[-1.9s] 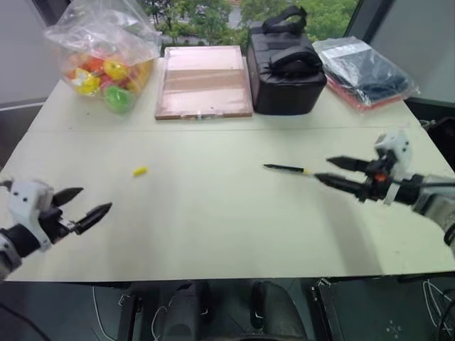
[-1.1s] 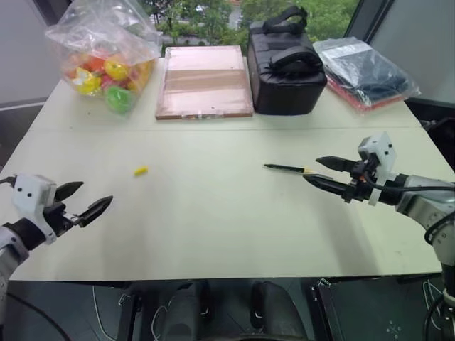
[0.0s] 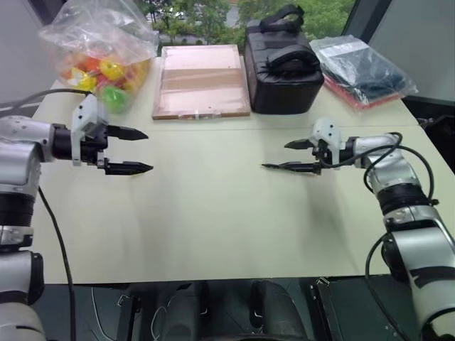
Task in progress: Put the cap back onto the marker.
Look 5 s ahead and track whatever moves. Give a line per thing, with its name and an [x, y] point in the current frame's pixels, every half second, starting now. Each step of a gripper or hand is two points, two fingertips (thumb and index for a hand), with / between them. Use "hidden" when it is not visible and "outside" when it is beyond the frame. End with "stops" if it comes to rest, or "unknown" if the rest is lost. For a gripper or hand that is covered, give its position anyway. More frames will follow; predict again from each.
black marker: [293, 170] [293, 170] [291, 166] [289, 148] [273, 153] [268, 156] [267, 156] [267, 155] [268, 154] [277, 147] [269, 143]
yellow marker cap: [140, 171] [140, 171] [140, 171] [140, 171] [140, 171] [140, 171] [140, 171] [140, 169] [139, 169] [165, 138] [197, 135]
left gripper: [149, 137]/[154, 168] [163, 149]/[167, 179] [160, 149]/[165, 179] [134, 147]/[144, 174] [124, 156]/[137, 180] [129, 162]/[144, 181] [134, 162]/[147, 179] [139, 167]/[143, 173] [140, 167]/[142, 171] [165, 136]/[167, 142] [196, 133]/[199, 140]
right gripper: [284, 146]/[278, 166] [275, 160]/[272, 175] [273, 162]/[272, 168] [270, 145]/[269, 151] [252, 151]/[252, 156] [248, 153]/[247, 158] [247, 152]/[247, 158] [247, 151]/[247, 157] [248, 151]/[247, 156] [257, 143]/[256, 149] [250, 139]/[249, 145]
human hand: outside outside outside outside [434, 121]/[425, 117] [410, 83]/[395, 72] [400, 69]/[383, 59] stops

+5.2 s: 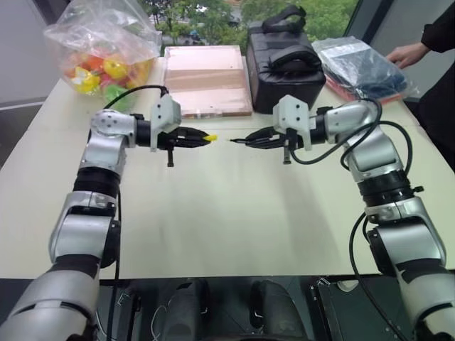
black marker: [264, 142] [262, 143] [261, 145] [260, 145] [260, 145] [259, 145] [258, 146] [255, 150] [252, 154] stops
yellow marker cap: [210, 138] [218, 139] [217, 140] [215, 143] [215, 145] [219, 144] [221, 144] [219, 148] [218, 152] stops
left gripper: [209, 135]/[211, 142] [218, 136]/[220, 143] [216, 138]/[219, 145] [214, 140]/[216, 147] [214, 142]/[216, 149] [218, 141]/[220, 148] [220, 141]/[221, 148] [219, 145]/[220, 152] [218, 148]/[218, 156] stops
right gripper: [245, 139]/[245, 144] [243, 139]/[242, 145] [241, 141]/[241, 147] [241, 141]/[241, 147] [241, 141]/[241, 147] [240, 141]/[240, 147] [239, 142]/[238, 148] [237, 146]/[236, 152] [235, 151]/[234, 156] stops

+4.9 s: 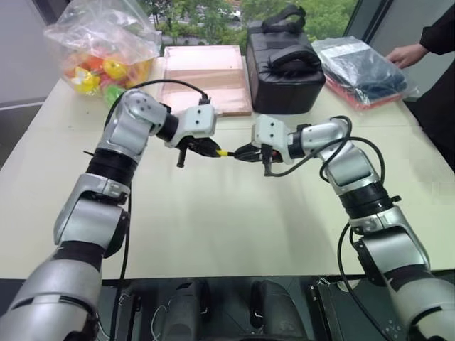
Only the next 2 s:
black marker: [253, 156] [256, 155] [249, 153] [291, 131] [328, 160]
yellow marker cap: [220, 153] [223, 151] [217, 151] [269, 118] [314, 144]
left gripper: [220, 149]/[220, 156] [223, 148]/[224, 155] [225, 146]/[225, 161] [191, 121]/[194, 135] [161, 136]/[172, 141]
right gripper: [235, 151]/[234, 157] [237, 150]/[237, 156] [231, 149]/[230, 155] [280, 123]/[279, 127] [322, 152]/[319, 156]

